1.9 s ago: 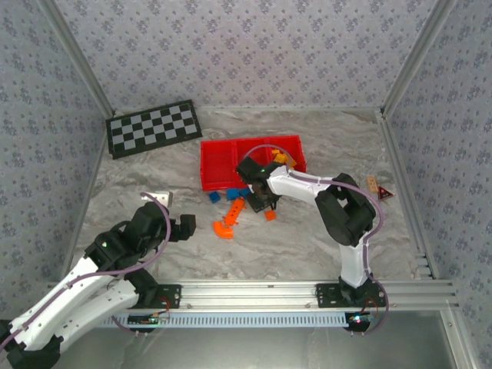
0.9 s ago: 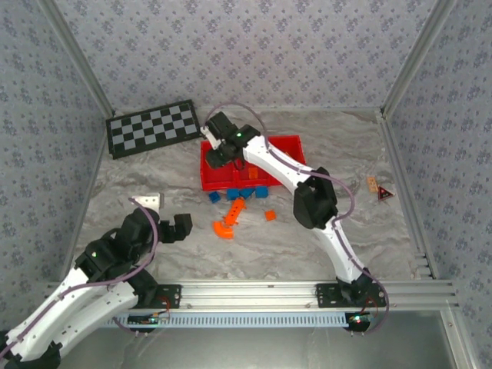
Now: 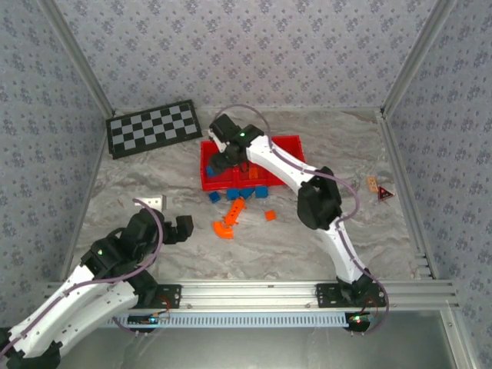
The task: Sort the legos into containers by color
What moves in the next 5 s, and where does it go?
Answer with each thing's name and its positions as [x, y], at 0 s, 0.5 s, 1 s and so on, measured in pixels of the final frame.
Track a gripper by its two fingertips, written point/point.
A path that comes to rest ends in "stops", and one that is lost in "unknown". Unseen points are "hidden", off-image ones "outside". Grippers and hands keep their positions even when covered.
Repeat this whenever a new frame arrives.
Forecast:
blue lego brick: [261, 191] [261, 191] [261, 191] [261, 192] [259, 192] hidden hidden hidden hidden [222, 174] [222, 172]
robot's left gripper: [158, 220]/[187, 218] [162, 219]/[190, 217] [162, 220]/[191, 218] [162, 219]/[190, 218] [162, 219]/[190, 218] [162, 219]/[190, 218] [161, 220]/[189, 218] [159, 220]/[187, 218] [158, 220]/[186, 218] [160, 221]/[188, 219] [182, 220]/[210, 222]
robot's right gripper: [219, 167]/[235, 158] [256, 178]/[278, 177] [256, 186]/[275, 187] [254, 189]/[271, 189] [256, 189]/[267, 188] [257, 190]/[267, 189] [231, 166]/[240, 164] [208, 163]/[216, 160] [212, 168]/[224, 162] [215, 170]/[232, 163] [254, 164]/[282, 161]

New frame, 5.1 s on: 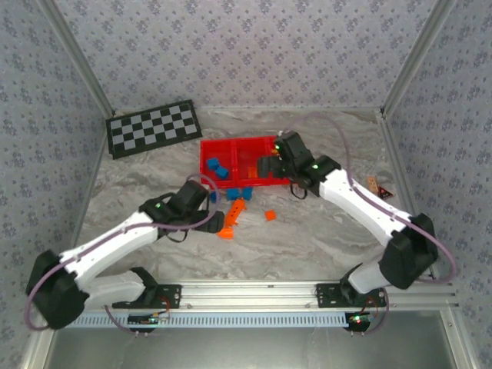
long orange lego piece: [234, 212] [234, 212] [234, 212] [234, 213] [238, 202] [245, 184] [252, 166] stops
robot's left gripper: [190, 216]/[217, 220] [228, 204]/[249, 215] [224, 206]/[242, 215] [227, 210]/[241, 217] [232, 211]/[239, 214] [238, 181]/[246, 183] [251, 152]/[258, 153] [246, 150]/[254, 151] [241, 152]/[253, 152] [233, 155]/[259, 158] [226, 183]/[252, 189]
robot's right gripper: [264, 165]/[292, 163] [308, 171]/[336, 176] [314, 175]/[341, 182] [315, 175]/[341, 183] [315, 177]/[342, 185] [320, 178]/[346, 187] [321, 179]/[347, 189] [321, 183]/[346, 193] [321, 183]/[346, 193] [321, 184]/[347, 194] [319, 188]/[344, 198]

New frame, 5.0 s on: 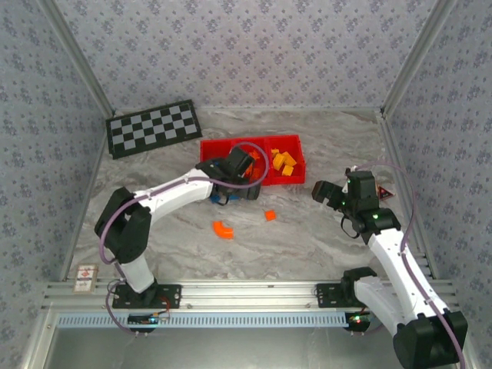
blue lego brick: [233, 194] hidden hidden hidden [230, 195] hidden hidden hidden hidden [224, 158] hidden
robot's left gripper: [226, 182]/[252, 188] [215, 192]/[237, 197] [222, 191]/[238, 193] [223, 192]/[238, 192] [226, 190]/[237, 190] [222, 193]/[233, 192] [212, 176]/[224, 175] [205, 149]/[217, 146] [217, 149]/[227, 146] [210, 149]/[231, 146] [221, 173]/[243, 177]

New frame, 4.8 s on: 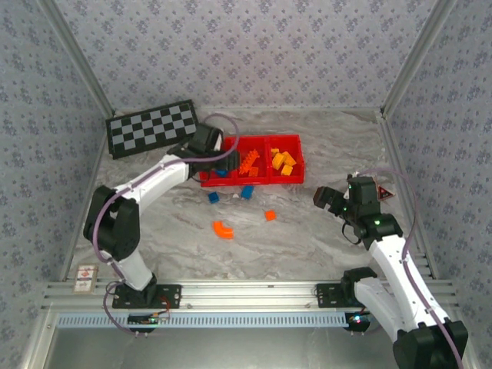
blue lego brick: [247, 191] hidden hidden hidden hidden hidden hidden [218, 167] [217, 168] hidden hidden
robot's left gripper: [212, 159]/[234, 159] [236, 185]/[257, 193] [236, 190]/[254, 197] [241, 189]/[252, 193] [237, 192]/[244, 195] [213, 160]/[221, 161] [213, 154]/[221, 154] [215, 157]/[226, 156] [200, 159]/[223, 159] [193, 191]/[219, 188] [199, 199]/[220, 193]

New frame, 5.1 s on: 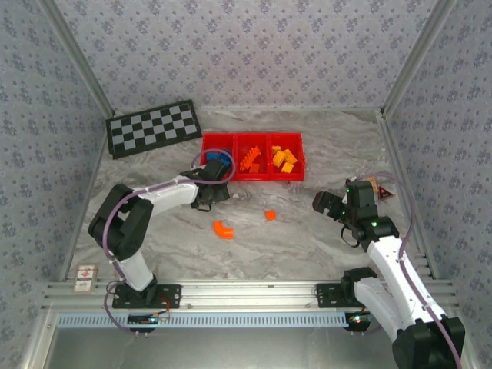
robot's left gripper: [200, 199]/[220, 193] [204, 200]/[216, 196] [206, 199]/[214, 197] [209, 162]/[217, 160] [215, 151]/[223, 150] [212, 143]/[226, 142] [195, 154]/[220, 152] [196, 223]/[222, 212] [200, 232]/[221, 216] [210, 233]/[227, 223] [211, 232]/[223, 228]

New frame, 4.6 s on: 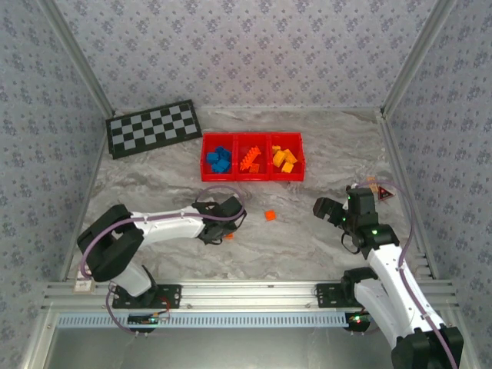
curved orange lego piece: [222, 231] [221, 231] [221, 231] [232, 183] [242, 146] [251, 151] stops
robot's left gripper: [211, 233]/[226, 225] [211, 232]/[223, 228] [212, 226]/[222, 224] [214, 180]/[223, 179] [236, 136]/[245, 136] [240, 142]/[254, 143] [233, 140]/[256, 142] [227, 168]/[254, 170] [243, 207]/[269, 206] [250, 214]/[277, 211] [253, 218]/[274, 215]

